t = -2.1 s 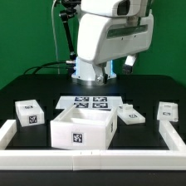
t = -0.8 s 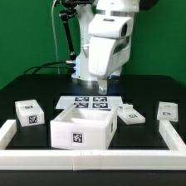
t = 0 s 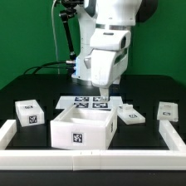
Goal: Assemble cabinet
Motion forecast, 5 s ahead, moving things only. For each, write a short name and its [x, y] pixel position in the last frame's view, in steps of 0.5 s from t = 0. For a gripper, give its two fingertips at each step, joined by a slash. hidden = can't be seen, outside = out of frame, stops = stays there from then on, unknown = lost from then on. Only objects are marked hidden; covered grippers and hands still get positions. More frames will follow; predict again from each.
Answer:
white cabinet body: [85, 126] [85, 126] [85, 126] [85, 126] [85, 125] [85, 125] [91, 128] [97, 129] [118, 132] [143, 135] [143, 136]
gripper: [106, 100]/[114, 91] [100, 113]/[109, 103] [100, 122]/[108, 110] [102, 123]/[108, 114] [104, 119]/[105, 118] [105, 119]/[105, 118] [108, 120]/[108, 120] [109, 121]/[109, 120] [128, 124]/[128, 123] [147, 126]/[147, 125] [148, 127]/[147, 125]

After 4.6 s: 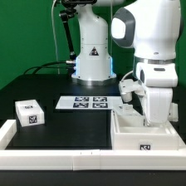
white cabinet door with handle: [168, 111] [168, 111] [168, 111] [168, 111] [168, 111] [168, 111] [168, 111] [168, 111] [168, 112] [166, 109] [156, 104]
gripper: [148, 126]/[147, 126] [148, 129]/[147, 124] [148, 120]/[144, 109] [153, 101]/[155, 93] [165, 103]/[169, 95] [169, 107]/[173, 99] [168, 114]/[171, 105] [168, 112]/[170, 106] [169, 110]/[169, 109] [168, 109]/[168, 108] [154, 98]/[153, 98]

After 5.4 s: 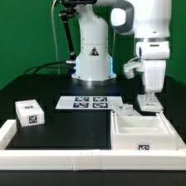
white cabinet door with handle: [150, 103] [144, 105] [143, 105] [144, 105] [144, 105] [144, 106] [145, 107] [146, 108] [147, 111] [148, 113] [149, 116]
gripper: [152, 100]/[152, 99] [143, 103]/[143, 102] [143, 103]/[143, 102] [145, 103]/[144, 102] [144, 103]/[144, 102] [144, 103]/[144, 102] [145, 105]/[145, 104] [146, 105]/[145, 104] [148, 108]/[147, 108] [148, 111]/[148, 110] [149, 113]/[148, 112]

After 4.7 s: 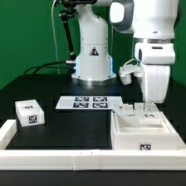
white cabinet door with handle: [148, 113] [150, 118] [152, 122] [152, 123] [153, 124] stops
gripper: [148, 111]/[148, 110] [150, 115]/[149, 114] [152, 119]/[151, 118] [152, 122]/[152, 121] [153, 122]/[153, 120] [155, 118]/[151, 108] [148, 93]/[145, 86] [141, 95]/[138, 87] [140, 96]/[131, 90] [137, 98]/[126, 93] [138, 106]/[127, 99]

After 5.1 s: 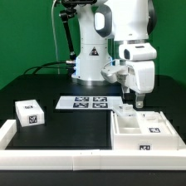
white cabinet door with handle: [130, 114] [130, 114] [129, 114] [129, 114] [128, 112] [122, 103] [119, 99] [118, 100] [118, 102] [118, 102] [119, 103]
gripper: [138, 107]/[128, 100] [136, 112]/[126, 104] [131, 115]/[125, 108] [129, 111]/[128, 110] [129, 111]/[128, 110] [124, 97]/[124, 97] [119, 96]/[118, 95] [118, 98]/[118, 97] [118, 98]/[118, 97] [119, 99]/[118, 98] [122, 99]/[121, 98]

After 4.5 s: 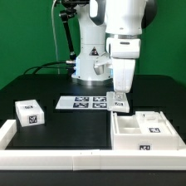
white cabinet door with handle: [118, 102] [119, 103] [121, 103] [122, 104] [123, 105] stops
gripper: [119, 99]/[118, 98] [122, 99]/[121, 98] [124, 99]/[123, 98] [123, 100]/[123, 100] [123, 102]/[123, 101] [123, 102]/[123, 101] [123, 102]/[123, 101] [123, 102]/[123, 101] [123, 103]/[123, 102] stops

